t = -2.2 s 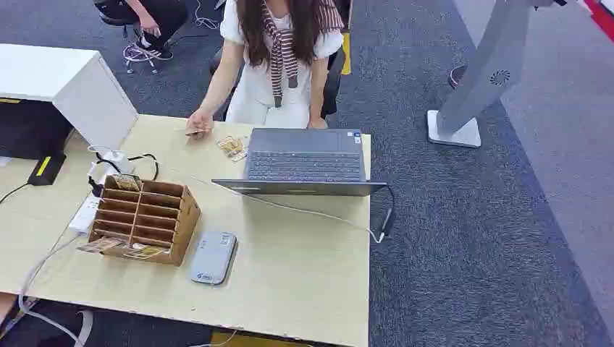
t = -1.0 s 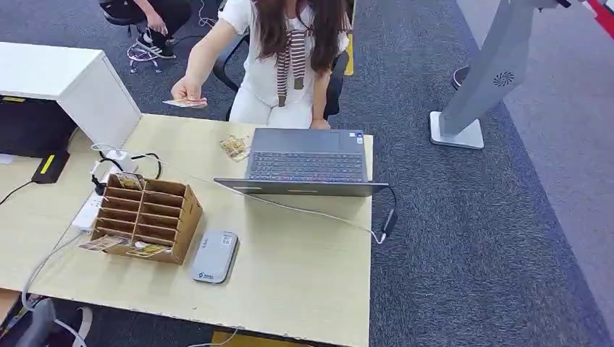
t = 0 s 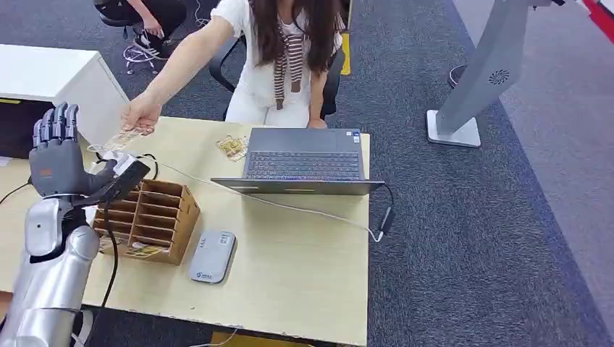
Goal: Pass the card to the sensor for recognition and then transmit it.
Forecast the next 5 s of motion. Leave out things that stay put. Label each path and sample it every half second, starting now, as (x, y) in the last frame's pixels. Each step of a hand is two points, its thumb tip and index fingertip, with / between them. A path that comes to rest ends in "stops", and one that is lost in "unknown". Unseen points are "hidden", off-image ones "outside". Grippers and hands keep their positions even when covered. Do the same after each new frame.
pale printed card: (122, 140) (124, 159) (136, 167) (147, 175) (159, 183) (164, 197) (204, 220) (215, 233) (216, 236) (215, 236) (211, 242)
robot hand: (112, 163)/(74, 105) (131, 168)/(97, 107) (143, 174)/(119, 131) (154, 181)/(141, 155) (166, 187)/(163, 178) (174, 199)/(171, 190) (213, 226)/(214, 215) (225, 237)/(225, 225) (227, 238)/(227, 227) (226, 238)/(225, 226) (222, 244)/(221, 235)
human hand on the left: (127, 129)/(125, 133) (127, 147)/(122, 146) (142, 142)/(141, 142) (158, 136)/(160, 139) (174, 131)/(178, 135) stops

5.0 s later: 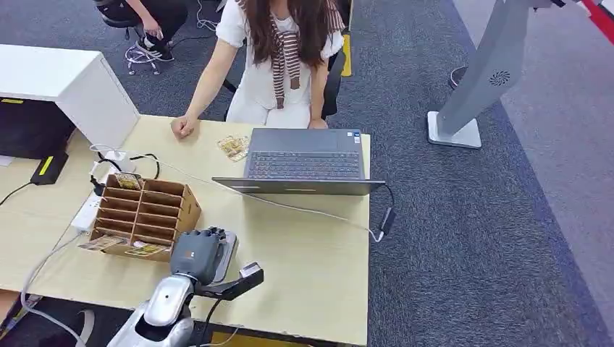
pale printed card: (211, 242) (197, 197) (183, 153) (169, 124) (156, 104) (169, 103) (194, 122) (219, 142) (225, 146) stops
robot hand: (222, 244)/(221, 235) (205, 201)/(203, 191) (189, 157)/(186, 148) (175, 132)/(169, 109) (163, 120)/(151, 74) (159, 137)/(145, 78) (156, 218)/(144, 159) (152, 298)/(143, 240) (151, 297)/(141, 240) (151, 276)/(139, 221) (157, 267)/(144, 213)
human hand on the left: (176, 132)/(180, 136) (172, 130)/(177, 135) (168, 128)/(174, 134) (160, 118)/(166, 124) (149, 101)/(155, 107) (157, 100)/(162, 105) (184, 118)/(183, 123) (211, 135)/(205, 140) (216, 139)/(210, 144) stops

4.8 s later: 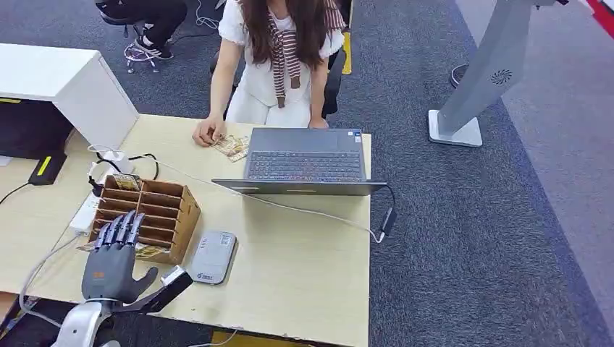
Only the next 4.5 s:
yellow printed card: (147, 250) (147, 250) (147, 250) (147, 250) (147, 249) (145, 241) (142, 230) (132, 183) (119, 126) (111, 92)
robot hand: (155, 268)/(143, 214) (155, 266)/(142, 212) (151, 265)/(135, 212) (148, 265)/(129, 211) (141, 255)/(134, 236) (135, 243)/(133, 234) (130, 231)/(129, 224) (120, 184)/(119, 176) (108, 127)/(106, 118) (101, 93)/(99, 83)
human hand on the left: (216, 139)/(210, 144) (216, 139)/(210, 144) (216, 139)/(210, 144) (216, 139)/(210, 144) (216, 139)/(210, 144) (216, 139)/(210, 144) (216, 139)/(210, 144) (181, 123)/(178, 129) (137, 103)/(138, 111) (111, 91)/(114, 100)

